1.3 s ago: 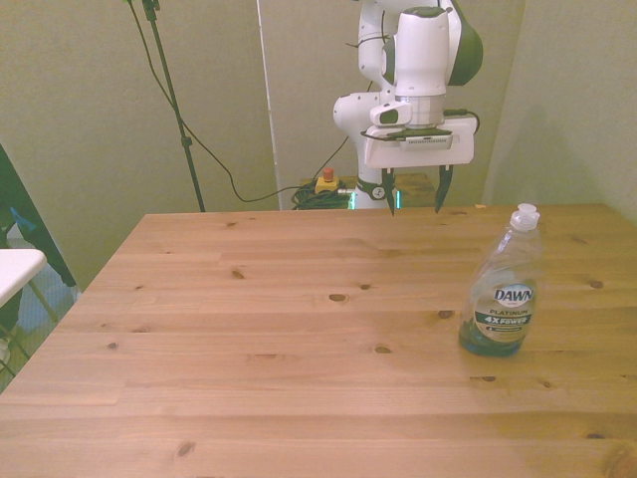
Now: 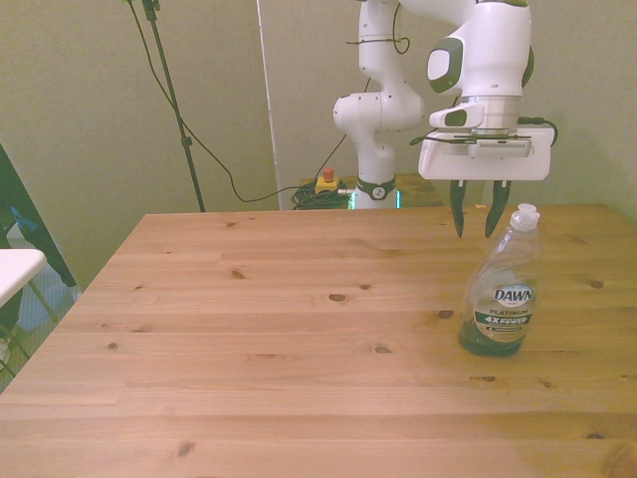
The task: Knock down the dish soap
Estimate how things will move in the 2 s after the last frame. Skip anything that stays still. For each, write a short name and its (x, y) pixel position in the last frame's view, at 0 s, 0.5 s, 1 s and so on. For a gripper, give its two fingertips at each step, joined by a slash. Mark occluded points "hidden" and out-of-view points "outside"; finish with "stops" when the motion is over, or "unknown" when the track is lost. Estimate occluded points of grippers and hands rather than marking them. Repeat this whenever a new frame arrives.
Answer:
clear Dawn dish soap bottle: (503, 292) (503, 292) (506, 297) (519, 345) (533, 410)
robot gripper: (460, 237)/(488, 237) (486, 248)/(493, 248) (496, 266)/(499, 266) (509, 297)/(512, 298) (523, 327)/(527, 328)

